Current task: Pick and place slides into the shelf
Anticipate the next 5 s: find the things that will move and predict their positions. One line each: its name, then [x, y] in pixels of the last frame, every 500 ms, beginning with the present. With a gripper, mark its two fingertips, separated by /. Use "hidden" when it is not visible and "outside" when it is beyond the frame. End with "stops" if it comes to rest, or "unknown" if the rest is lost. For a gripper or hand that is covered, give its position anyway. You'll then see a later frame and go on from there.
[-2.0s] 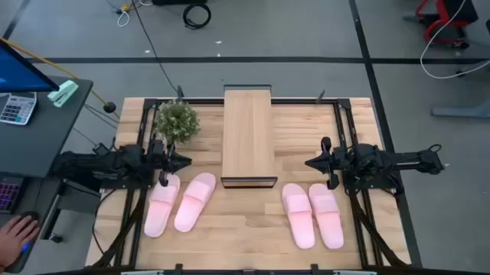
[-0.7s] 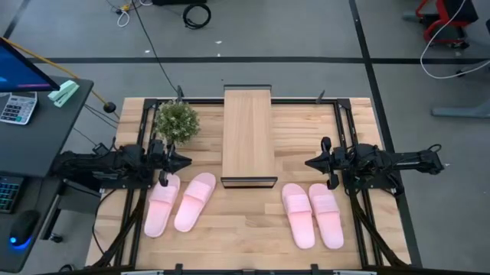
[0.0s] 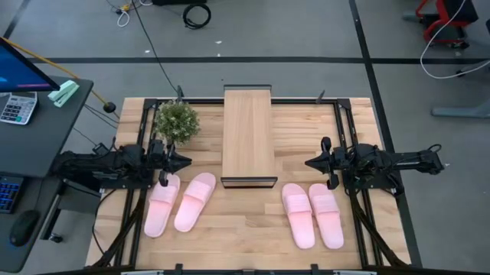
robot's right gripper: [305, 164]/[305, 163] [305, 164]/[305, 163] [305, 164]/[305, 163] [305, 164]/[305, 163] [311, 154]/[310, 153] [317, 144]/[317, 144] [303, 143]/[303, 141] [296, 142]/[297, 140] [301, 162]/[305, 159] [312, 170]/[316, 164] [310, 171]/[313, 166]

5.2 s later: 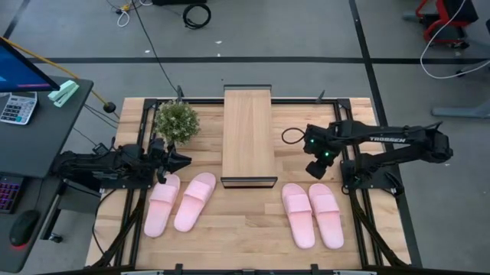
robot's right gripper: [312, 177]/[316, 172] [314, 182]/[317, 178] [313, 185]/[315, 180] [300, 182]/[302, 177] [306, 185]/[310, 182] [313, 184]/[316, 179] [321, 194]/[323, 187] [324, 198]/[327, 191] [319, 198]/[322, 192] [324, 207]/[325, 202] [327, 213]/[326, 207]

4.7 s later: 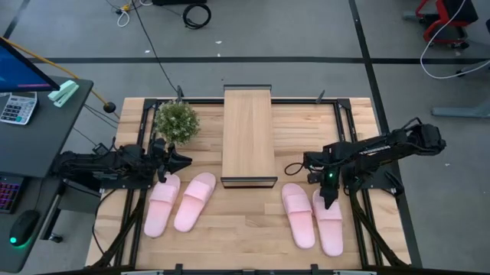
pink slide: [328, 222] [329, 223] [331, 223] [333, 212] [323, 177] [303, 136] [277, 127] [261, 131] [266, 143] [263, 151] [262, 152]
robot's right gripper: [326, 210]/[326, 205] [327, 214]/[326, 208] [328, 212]/[328, 212] [333, 204]/[333, 204] [326, 170]/[326, 170] [312, 130]/[313, 130] [278, 103]/[278, 103] [269, 122]/[270, 122] [280, 138]/[280, 138] [274, 145]/[274, 145] [273, 146]/[273, 146]

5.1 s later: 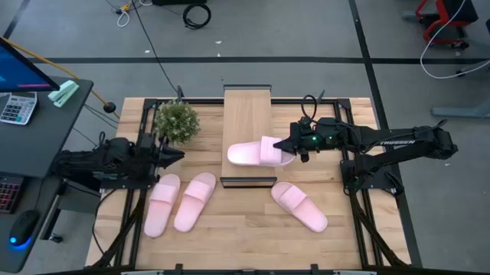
pink slide: [262, 152] [260, 157] [259, 160] [259, 162] [259, 161] [260, 163] [260, 163] [259, 162] [259, 165] stops
robot's right gripper: [273, 146]/[273, 146] [270, 150]/[270, 150] [270, 154]/[270, 154] [271, 157]/[271, 157] [271, 154]/[271, 154] [272, 156]/[272, 157] [272, 156]/[272, 156] [271, 154]/[271, 154] [270, 163]/[271, 163] [270, 163]/[272, 165] [272, 159]/[275, 163]

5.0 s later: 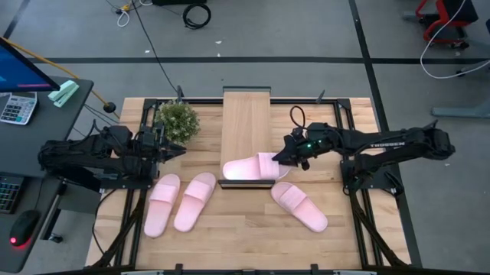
robot's left gripper: [187, 150]/[187, 153] [187, 150]/[187, 153] [187, 150]/[187, 153] [187, 152]/[187, 154] [190, 169]/[189, 171] [187, 188]/[187, 190] [187, 195]/[187, 196] [191, 198]/[191, 199] [191, 201]/[191, 201] [190, 191]/[190, 193] [189, 189]/[191, 200]
robot's right gripper: [272, 159]/[275, 163] [280, 155]/[283, 159] [301, 157]/[303, 160] [309, 164]/[312, 165] [308, 165]/[311, 165] [307, 163]/[311, 164] stops

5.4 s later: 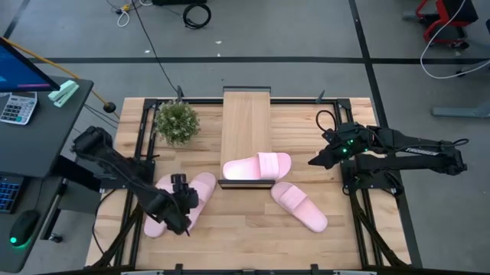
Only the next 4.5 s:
pink slide: [195, 202] [195, 202] [193, 202] [188, 206] [196, 194] [211, 170] [227, 146] [242, 132] [253, 123] [259, 128]
robot's left gripper: [191, 190]/[192, 201] [193, 189]/[194, 198] [194, 187]/[194, 188] [185, 189]/[185, 189] [199, 179]/[199, 179] [212, 142]/[212, 142] [233, 131]/[233, 131] [249, 117]/[249, 117] [264, 111]/[264, 112] [272, 118]/[271, 119]
robot's right gripper: [308, 163]/[311, 161] [308, 163]/[311, 161] [308, 162]/[310, 161] [308, 162]/[310, 161] [306, 162]/[308, 161] [302, 156]/[302, 154] [302, 153]/[301, 153] [301, 151]/[301, 151] [302, 149]/[301, 148] [303, 146]/[302, 146]

